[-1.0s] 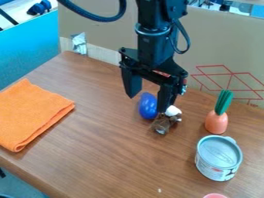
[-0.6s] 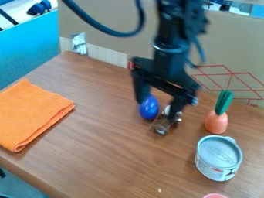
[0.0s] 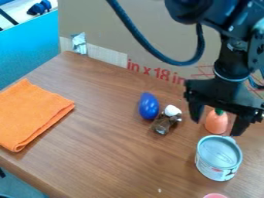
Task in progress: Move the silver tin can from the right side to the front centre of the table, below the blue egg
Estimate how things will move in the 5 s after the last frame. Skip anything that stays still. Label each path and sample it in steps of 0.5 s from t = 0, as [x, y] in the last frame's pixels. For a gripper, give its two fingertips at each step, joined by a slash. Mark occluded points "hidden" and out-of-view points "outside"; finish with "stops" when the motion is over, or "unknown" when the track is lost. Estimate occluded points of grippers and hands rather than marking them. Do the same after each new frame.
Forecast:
silver tin can: [219, 158] [219, 158] [218, 159] [216, 160] [213, 162] [191, 171] [135, 169] [106, 161] stops
black robot gripper: [196, 122]/[234, 136] [209, 140]/[248, 152] [213, 149]/[251, 158] [209, 156]/[246, 162] [204, 163]/[242, 166] [180, 175]/[217, 178] [124, 165]/[161, 168] [97, 143]/[133, 148] [91, 123]/[123, 134] [71, 91]/[95, 111] [53, 86]/[79, 104]

